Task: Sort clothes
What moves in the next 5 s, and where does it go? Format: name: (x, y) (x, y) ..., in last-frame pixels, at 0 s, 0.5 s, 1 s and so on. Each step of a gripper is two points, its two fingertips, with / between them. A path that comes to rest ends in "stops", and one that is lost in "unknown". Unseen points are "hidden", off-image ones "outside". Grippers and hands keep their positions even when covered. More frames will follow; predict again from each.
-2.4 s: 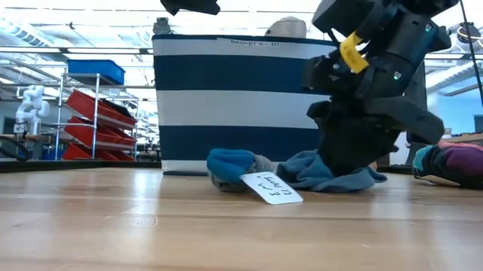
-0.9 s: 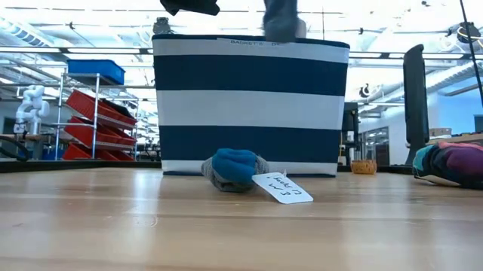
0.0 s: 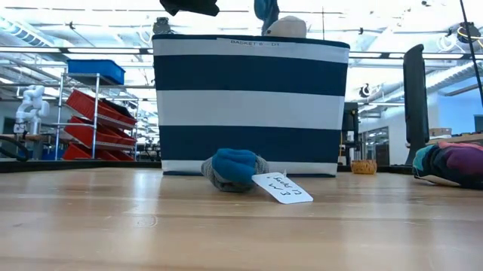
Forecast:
robot's left gripper: (216, 9)/outside (213, 13)/(210, 4) (214, 12)/(211, 3) (214, 12)/(211, 3) (214, 12)/(211, 3) (213, 13)/(210, 5) (213, 13)/(210, 4) (213, 14)/(210, 5) (213, 14)/(210, 5) (210, 17)/(207, 9) (211, 17)/(207, 8)
robot's right gripper: outside (279, 23)/(279, 23) (281, 53)/(285, 54) (286, 29)/(292, 39) (308, 4)/(304, 18) (291, 22)/(290, 20) (276, 18)/(279, 13) (279, 32)/(280, 32) (283, 58)/(283, 58) (291, 77)/(299, 76) (286, 33)/(294, 41)

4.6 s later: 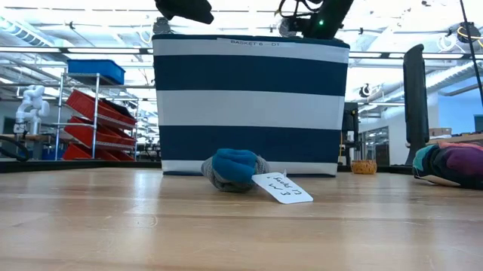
grey and blue tagged socks: (235, 170) (235, 170) (235, 170) (235, 170) (239, 168) (242, 146) (242, 96) (242, 47) (242, 15) (243, 11) (243, 7)
robot's left gripper: (211, 17)/(207, 9) (210, 15)/(206, 6) (210, 44)/(202, 35) (210, 118)/(194, 122) (227, 167)/(213, 180) (229, 187)/(222, 194) (225, 164)/(224, 165) (227, 35)/(226, 35) (228, 23)/(227, 23) (228, 4)/(227, 3) outside
robot's right gripper: (294, 76)/(303, 75) (283, 16)/(289, 28) outside (333, 5)/(319, 30) (310, 54)/(300, 73) (300, 46)/(292, 65) (306, 65)/(297, 79) (288, 43)/(280, 62) outside outside outside

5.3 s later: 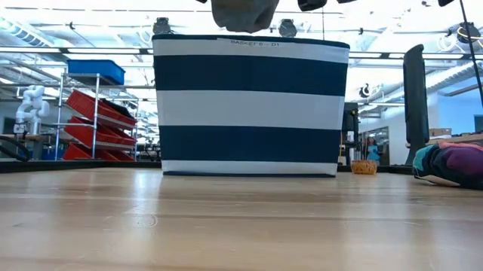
grey and blue tagged socks: (244, 5) (255, 3) (259, 5) (253, 14) (249, 19) hidden hidden hidden hidden hidden hidden
robot's left gripper: outside (231, 15)/(224, 13) (181, 13)/(172, 3) (183, 17)/(174, 9) (182, 18)/(174, 9) (180, 16)/(171, 6) (178, 13)/(168, 1) (177, 12)/outside (177, 13)/outside (177, 12)/(168, 0) (183, 17)/(175, 7)
robot's right gripper: outside outside outside outside (238, 32)/(238, 32) (219, 69)/(220, 69) (221, 55)/(228, 60) (267, 6)/(272, 15) (357, 18)/(360, 31) (421, 49)/(417, 66) (480, 112)/(477, 122)

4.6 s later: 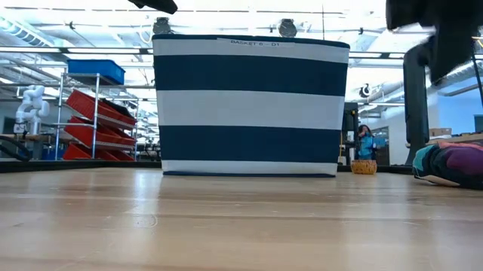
robot's left gripper: (178, 12)/(168, 0) (185, 19)/(178, 9) stops
robot's right gripper: (438, 70)/(433, 85) outside outside outside outside outside outside outside (255, 19)/(255, 19) (272, 52)/(275, 53) (297, 67)/(305, 68)

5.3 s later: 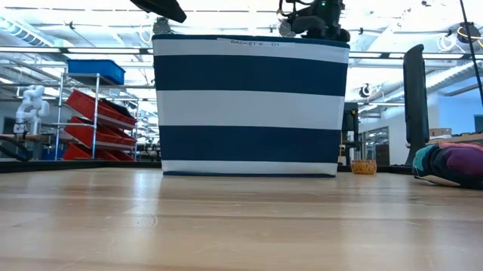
purple, black and teal socks: (454, 165) (454, 165) (454, 165) (454, 165) (454, 165) (454, 166) (436, 154) (356, 82) hidden hidden (250, 32)
robot's left gripper: (186, 20)/(179, 11) (186, 20)/(179, 11) (186, 20)/(179, 11) (192, 38)/(184, 33) (193, 40)/(186, 35) (191, 40)/(183, 34) (191, 40)/(183, 34) (193, 38)/(185, 31) (197, 32)/(190, 25) stops
robot's right gripper: (312, 70)/(319, 71) (324, 39)/(329, 47) outside (353, 32)/(350, 36) (355, 80)/(356, 80) (454, 111)/(444, 111) (475, 196)/(468, 190) (376, 122)/(376, 123) outside outside (239, 13)/(239, 13)

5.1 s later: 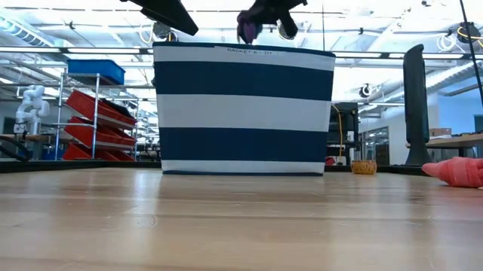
robot's left gripper: (198, 32)/(190, 25) (197, 32)/(190, 25) (197, 32)/(190, 25) (202, 11)/(197, 5) outside outside outside outside outside stops
robot's right gripper: (242, 20)/(243, 20) (255, 44)/(257, 46) (257, 47)/(263, 53) (262, 55)/(271, 62) (273, 40)/(280, 47) (307, 25)/(312, 34) outside/(369, 0) (469, 67)/(456, 70) (481, 151)/(470, 143) (471, 195)/(462, 189) (466, 187)/(465, 186)

